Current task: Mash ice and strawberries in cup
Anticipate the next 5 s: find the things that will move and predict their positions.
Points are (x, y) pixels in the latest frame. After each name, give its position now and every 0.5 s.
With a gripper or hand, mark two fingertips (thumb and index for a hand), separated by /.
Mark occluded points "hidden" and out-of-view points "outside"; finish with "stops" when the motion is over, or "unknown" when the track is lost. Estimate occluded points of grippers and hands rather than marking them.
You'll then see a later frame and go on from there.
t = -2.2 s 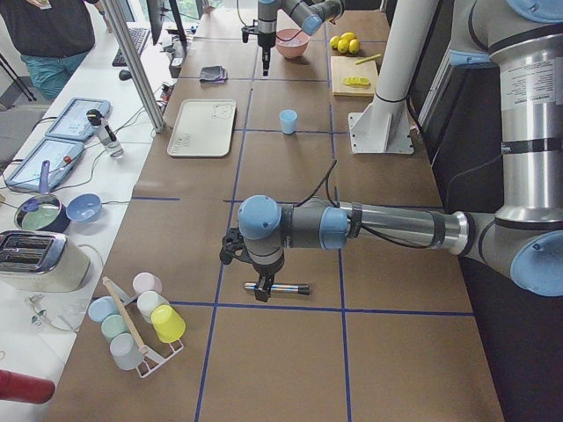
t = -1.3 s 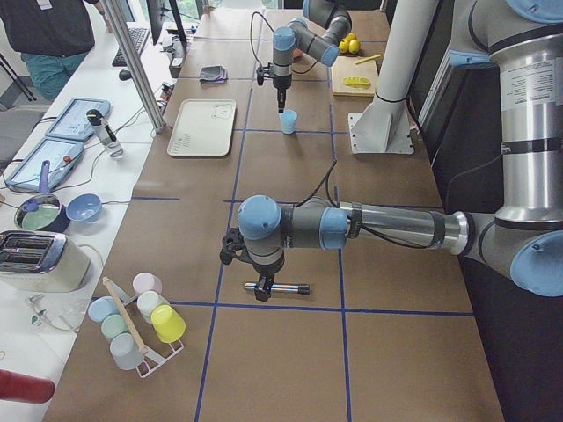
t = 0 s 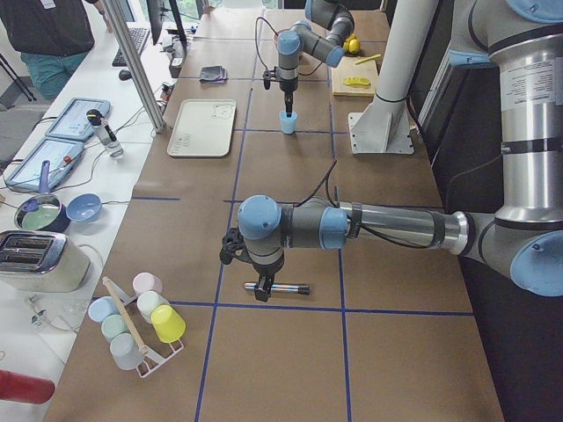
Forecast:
robot's left gripper: (267, 294)/(277, 264) (268, 295)/(278, 264) (264, 291)/(274, 261) (253, 285)/(266, 256) (245, 279)/(259, 251) (240, 271)/(254, 244) (246, 270)/(255, 242) (256, 254)/(263, 228) (266, 252)/(271, 229) stops
robot's right gripper: (289, 117)/(289, 107) (264, 96)/(265, 84) (243, 59)/(243, 49) (245, 32)/(242, 23) (257, 16)/(254, 8) (270, 6)/outside (273, 5)/outside stops

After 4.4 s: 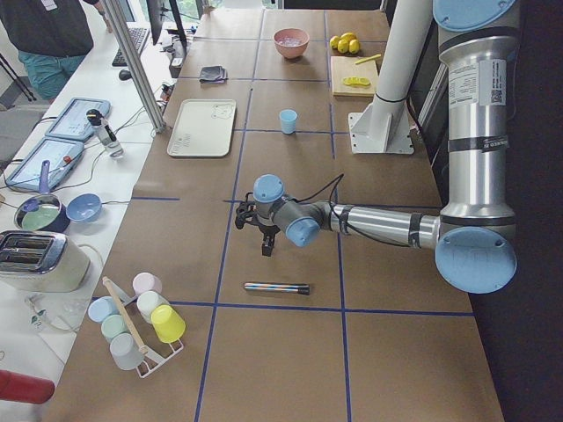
robot's left gripper: (269, 253)/(274, 230) (268, 251)/(273, 230) (267, 252)/(272, 235) (269, 250)/(271, 240) (262, 229)/(264, 221) (251, 176)/(253, 169) (267, 132)/(267, 127) (278, 116)/(277, 111) (291, 114)/(290, 110) (295, 114)/(294, 109) (294, 115)/(292, 105)

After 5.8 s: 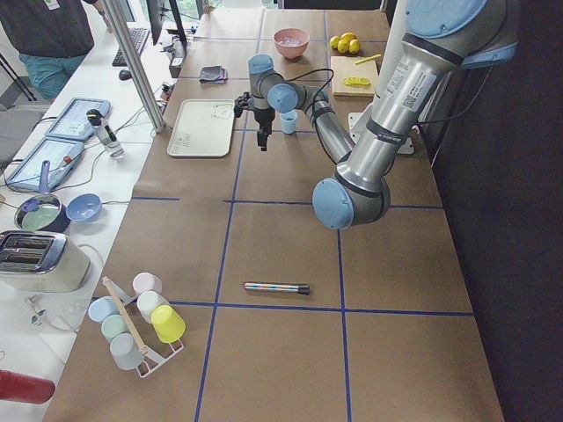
robot's left gripper: (267, 147)/(271, 132) (241, 190)/(248, 172) (239, 230)/(248, 208) (240, 270)/(249, 246) (239, 298)/(246, 272) (244, 297)/(249, 271) (253, 298)/(258, 272) (255, 295)/(259, 277) (254, 285)/(256, 278) (236, 236)/(240, 229) (211, 161)/(217, 157)

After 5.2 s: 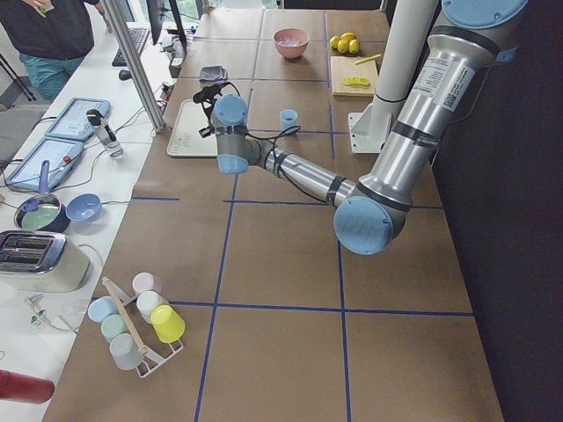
robot's left gripper: (212, 136)/(218, 132) (227, 94)/(234, 92) (236, 71)/(244, 70) (238, 63)/(245, 62) (239, 61)/(246, 60) (239, 60)/(246, 59) (239, 60)/(246, 59) (242, 58)/(249, 57) (255, 61)/(262, 59) (268, 72)/(274, 70) (276, 76)/(282, 74)

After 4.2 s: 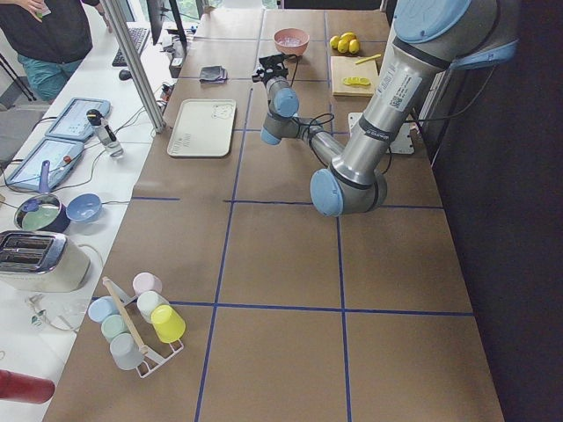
steel muddler with black tip: hidden (282, 92) (283, 94) (284, 98) (284, 98) (284, 98) (284, 98) (286, 92) (287, 83) (287, 87) (282, 121)
hand on the left: (43, 7)/(41, 19) (41, 9)/(40, 22) (36, 14)/(38, 26) (27, 22)/(35, 30) (31, 31)/(39, 39) (36, 39)/(43, 48) (41, 48)/(48, 56) (42, 51)/(48, 60) (42, 54)/(47, 62) (43, 57)/(47, 64) (44, 61)/(48, 69)
hand on the right: outside (107, 28)/(113, 31) (99, 37)/(106, 37) (86, 53)/(96, 47) (89, 44)/(98, 40) (94, 33)/(102, 31) (99, 21)/(105, 23) (101, 23)/(107, 24) (103, 28)/(109, 29) (105, 31)/(111, 32) (105, 33)/(111, 34)
robot's left gripper: (261, 66)/(268, 64) (272, 74)/(278, 73) (278, 77)/(284, 75) (277, 82)/(284, 80) (279, 86)/(285, 84) (281, 85)/(287, 84) (276, 77)/(282, 75) (276, 61)/(283, 59) (277, 55)/(283, 52) (272, 72)/(278, 70) (262, 108)/(267, 105)

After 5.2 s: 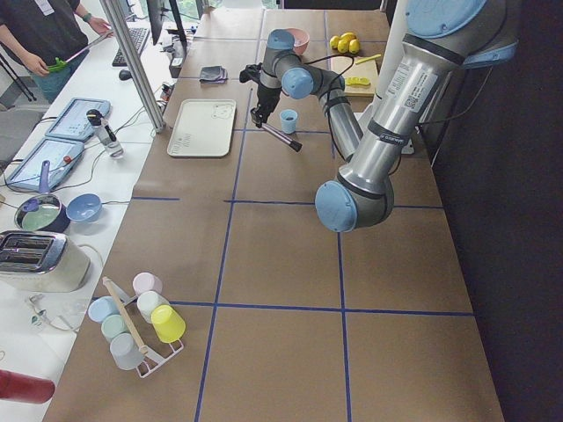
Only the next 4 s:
steel muddler with black tip: (280, 135) (276, 184) (273, 232) (273, 259) (273, 278) stops
hand on the left: (44, 62)/(48, 70) (43, 33)/(50, 40) (42, 4)/(51, 11) (41, 5)/(50, 9) (37, 4)/(47, 7) (30, 0)/(38, 2) outside outside (15, 22)/(18, 30)
robot's left gripper: (259, 126)/(263, 122) (244, 175)/(248, 171) (250, 233)/(253, 227) (252, 267)/(254, 260) (252, 283)/(254, 276) (250, 283)/(253, 267) (238, 290)/(246, 264) (249, 302)/(253, 271) (252, 306)/(256, 274)

